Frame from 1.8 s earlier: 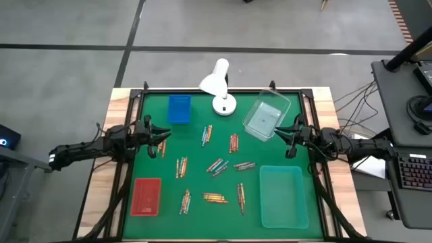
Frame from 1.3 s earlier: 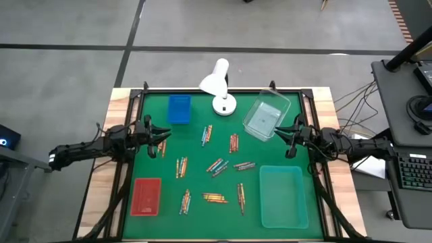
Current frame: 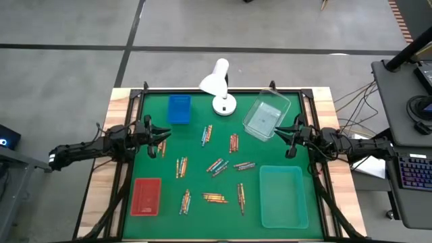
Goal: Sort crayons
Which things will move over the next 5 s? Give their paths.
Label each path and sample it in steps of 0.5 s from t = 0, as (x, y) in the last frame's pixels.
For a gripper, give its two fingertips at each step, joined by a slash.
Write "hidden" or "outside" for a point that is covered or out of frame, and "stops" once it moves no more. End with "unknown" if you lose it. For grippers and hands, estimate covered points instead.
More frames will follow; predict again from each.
robot's left gripper: (171, 131)/(171, 134) (169, 130)/(169, 132) (176, 129)/(176, 131) (184, 126)/(185, 129) (195, 129)/(195, 132) (195, 136)/(196, 139) (196, 138)/(196, 141) (192, 146)/(192, 146) (191, 154)/(191, 154) (191, 154)/(191, 154) (189, 149)/(189, 149)
robot's right gripper: (272, 133)/(272, 131) (272, 133)/(272, 131) (272, 139)/(272, 138) (266, 139)/(266, 138) (258, 146)/(258, 145) (245, 158)/(245, 156) (229, 162)/(228, 159) (221, 161)/(221, 159) (220, 163)/(219, 161) (213, 163)/(213, 161) (213, 161)/(212, 157)

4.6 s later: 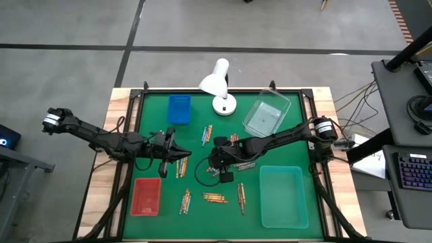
brown crayon: (219, 171) (219, 171) (219, 171) (219, 171) (219, 171) (219, 171) (219, 171) (220, 173) (223, 176) (225, 178) (226, 179)
robot's left gripper: (191, 154)/(191, 154) (189, 149)/(189, 149) (188, 145)/(188, 145) (180, 141)/(180, 141) stops

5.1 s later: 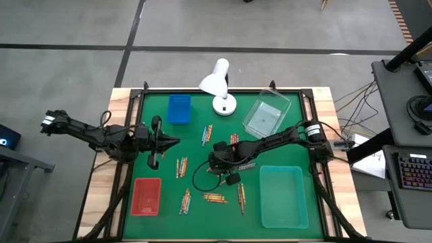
robot's right gripper: (221, 168)/(220, 165) (223, 168)/(222, 165) (223, 169)/(222, 166) (223, 168)/(223, 168) (221, 164)/(221, 164) (246, 169)/(246, 169) (279, 181)/(279, 181) (279, 176)/(279, 176) (275, 177)/(275, 177) stops

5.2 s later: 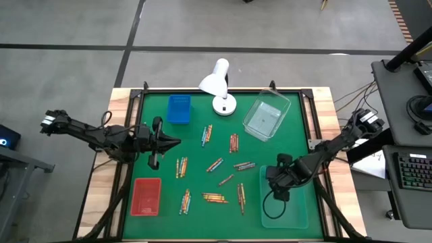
robot's left gripper: (181, 141)/(181, 141) (192, 145)/(192, 145) (183, 157)/(183, 157) (178, 165)/(178, 165) stops
robot's right gripper: (274, 181)/(274, 179) (254, 174)/(255, 171) (252, 165)/(252, 162) (251, 162)/(252, 160) (250, 164)/(251, 161) (248, 164)/(248, 162) (247, 162)/(247, 159) stops

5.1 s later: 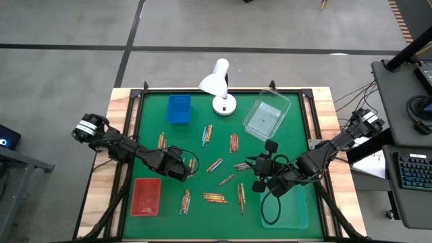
orange crayon: (192, 167) (197, 168) (201, 168) stops
robot's left gripper: (176, 162)/(178, 164) (176, 162)/(178, 163) (177, 162)/(177, 162) (178, 161)/(178, 161) (175, 182)/(175, 182) (150, 197)/(150, 197) (149, 192)/(149, 192) (151, 193)/(151, 193) (148, 187)/(148, 187) stops

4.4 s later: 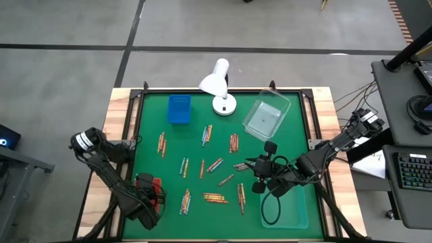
robot's left gripper: (148, 187)/(149, 187) (147, 188)/(150, 189) (153, 188)/(155, 189) (168, 169)/(169, 171) (190, 164)/(191, 166) (198, 159)/(199, 160) (198, 161)/(201, 164) (198, 163)/(203, 167) stops

